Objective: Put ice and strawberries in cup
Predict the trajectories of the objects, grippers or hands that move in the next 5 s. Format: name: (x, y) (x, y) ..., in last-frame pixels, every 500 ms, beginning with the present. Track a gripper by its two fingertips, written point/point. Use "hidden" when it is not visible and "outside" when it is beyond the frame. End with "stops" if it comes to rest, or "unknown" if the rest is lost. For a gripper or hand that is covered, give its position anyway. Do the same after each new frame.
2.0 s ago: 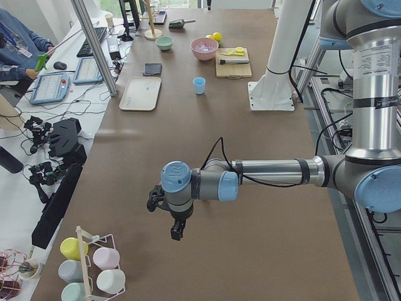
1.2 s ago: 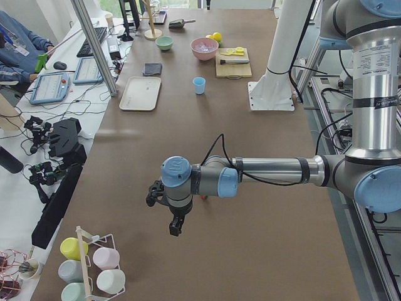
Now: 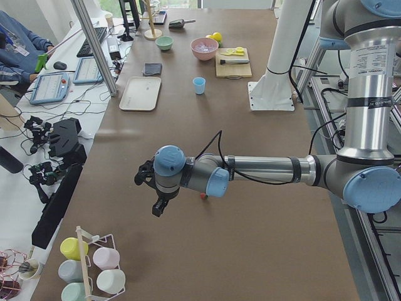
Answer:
robot's left gripper: (160, 211)/(172, 192) (146, 190)/(160, 173) (149, 178)/(163, 163) (152, 180)/(164, 164) stops
robot's right gripper: outside outside (201, 1)/outside (196, 13)/(197, 9) (191, 30)/(193, 25) (196, 41)/(198, 35) (199, 46)/(201, 40) (202, 49)/(203, 44) stops

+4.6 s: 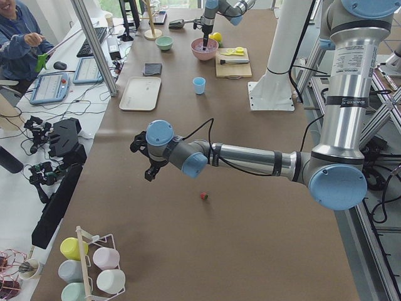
clear ice cube: (204, 48) (201, 48) (198, 48) (196, 53) (196, 68) hidden hidden hidden hidden hidden hidden
robot's right gripper: (203, 51)/(204, 46) (202, 48)/(202, 45) (197, 45)/(198, 43) (194, 56)/(194, 52) (195, 71)/(195, 68) (197, 78)/(197, 75) (197, 80)/(197, 77) (196, 78)/(196, 72) (192, 65)/(193, 57) (193, 55)/(192, 48) (194, 49)/(193, 43)

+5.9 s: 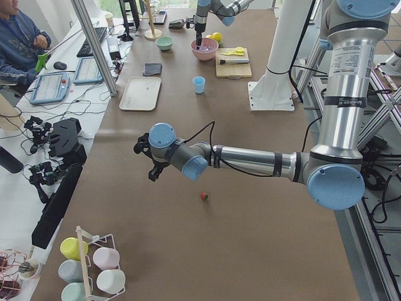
clear ice cube: (198, 48) (198, 48) (198, 48) (197, 48) (193, 49) (195, 58) (197, 67) (197, 75) hidden hidden hidden
robot's right gripper: (197, 50)/(197, 45) (199, 52)/(198, 48) (198, 51)/(198, 49) (196, 47)/(196, 46) (192, 48)/(192, 47) (193, 57)/(193, 55) (196, 68)/(196, 66) (195, 77)/(196, 75) (196, 79)/(196, 76) (196, 73)/(197, 65) (190, 51)/(189, 42)

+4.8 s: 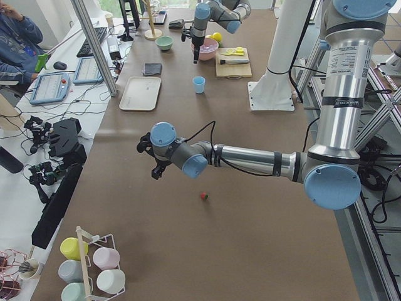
robot's left gripper: (159, 176)/(171, 160) (164, 182)/(175, 166) (167, 184)/(179, 168) (170, 189)/(181, 172) (177, 206)/(188, 189) (187, 202)/(196, 187) (193, 203)/(202, 188) (197, 202)/(206, 188) (199, 200)/(205, 191) (200, 187)/(203, 182) (185, 141)/(187, 136)
robot's right gripper: (194, 62)/(194, 53) (187, 38)/(185, 30) (192, 17)/(189, 10) (203, 7)/(201, 1) (205, 7)/(204, 1) stops

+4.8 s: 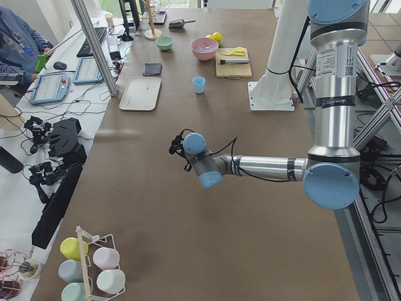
robot's left gripper: (191, 165)/(194, 160) (187, 116)/(188, 111) (199, 88)/(201, 83) (198, 77)/(200, 72) (196, 77)/(197, 72) (195, 80)/(197, 69) (187, 89)/(191, 75) (166, 119)/(172, 105) (153, 157)/(165, 142) (145, 209)/(162, 194) (157, 225)/(172, 206)

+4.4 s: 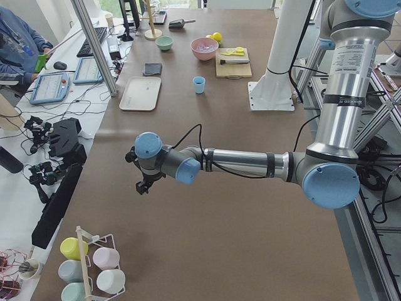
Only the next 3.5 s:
robot's left gripper: (147, 191)/(163, 177) (153, 225)/(168, 206) (161, 225)/(174, 206) stops

